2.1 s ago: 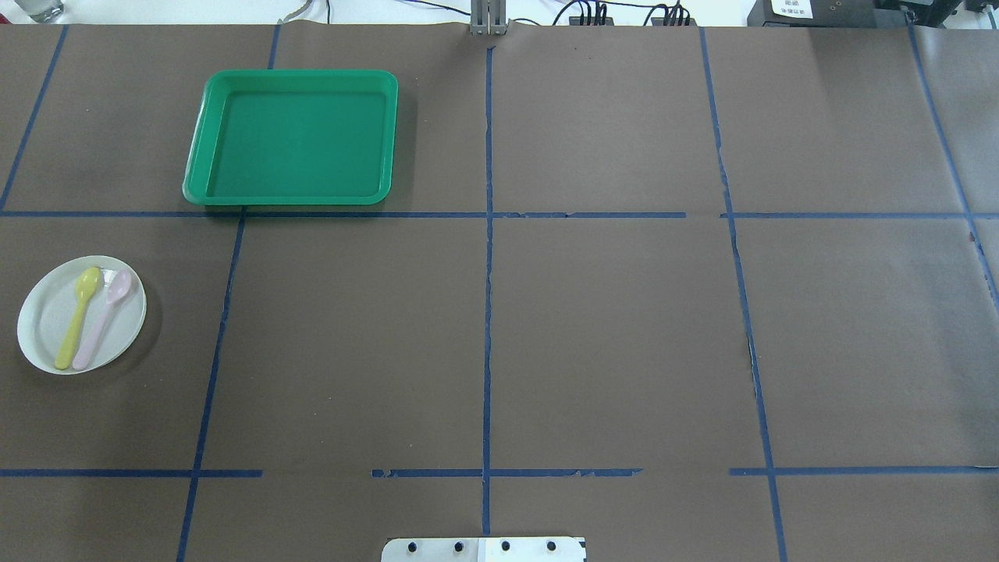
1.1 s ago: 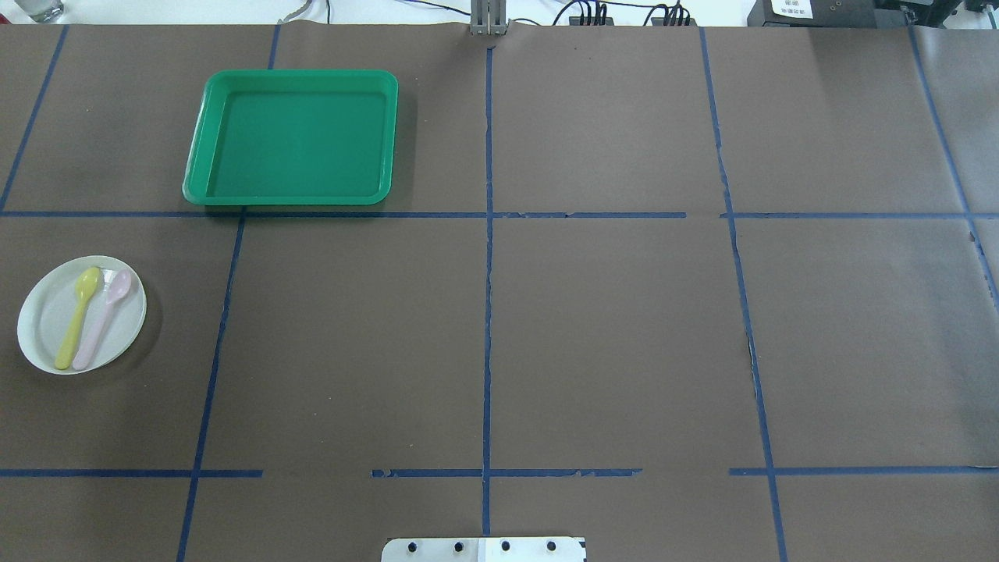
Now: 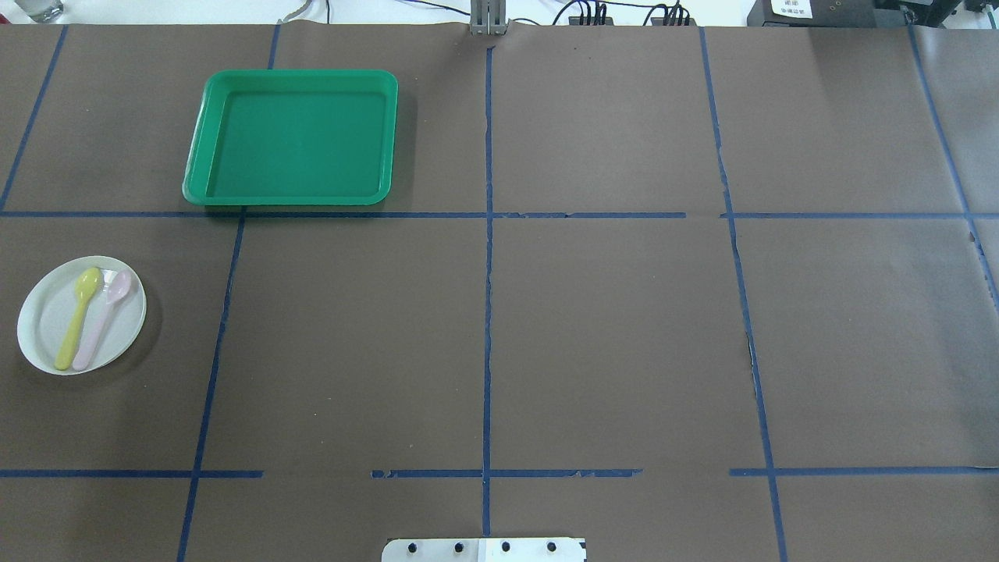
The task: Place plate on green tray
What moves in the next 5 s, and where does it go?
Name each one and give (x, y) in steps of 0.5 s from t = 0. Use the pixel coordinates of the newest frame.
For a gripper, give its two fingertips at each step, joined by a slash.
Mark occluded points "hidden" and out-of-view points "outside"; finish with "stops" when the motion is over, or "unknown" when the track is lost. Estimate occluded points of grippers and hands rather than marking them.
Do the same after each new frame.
white plate: (81, 315) (81, 315) (81, 315) (81, 315) (80, 315) (77, 314) (82, 319) (56, 263) (86, 193) (142, 139) (198, 137)
yellow spoon: (78, 314) (78, 314) (78, 314) (78, 314) (77, 314) (74, 314) (79, 319) (50, 265) (85, 195) (140, 142) (197, 139)
pink spoon: (103, 317) (103, 317) (103, 317) (103, 317) (102, 317) (99, 317) (106, 322) (80, 264) (113, 192) (167, 137) (222, 134)
black robot gripper: outside (53, 265)/(48, 273) (54, 295)/(50, 304) (48, 310)/(43, 320) (44, 314)/(39, 323) (36, 315)/(32, 323) (34, 318)/(31, 326) outside (33, 203)/(30, 210) (91, 151)/(89, 159) (149, 148)/(146, 155)

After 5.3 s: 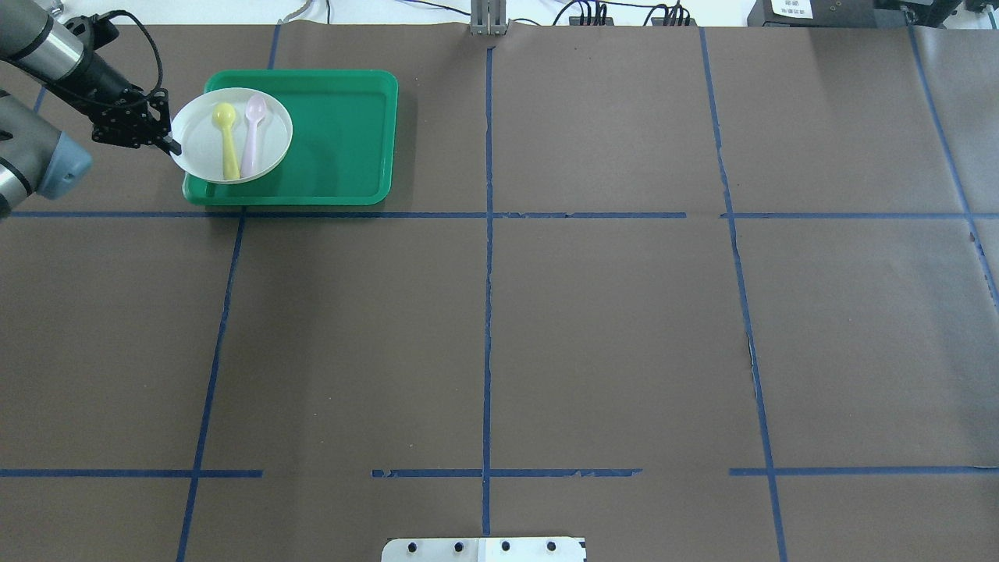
white plate: (229, 136) (250, 129) (270, 127) (286, 132) (293, 137) stops
yellow spoon: (228, 137) (248, 132) (267, 130) (283, 136) (291, 141) stops
pink spoon: (253, 133) (272, 127) (291, 125) (307, 131) (313, 135) stops
black robot gripper: (181, 147)/(178, 153) (203, 142)/(200, 148) (224, 141)/(220, 147) (241, 145)/(238, 151) (247, 144)/(231, 154) (241, 133)/(207, 151) (194, 112)/(151, 130) (81, 98)/(29, 110) outside outside outside

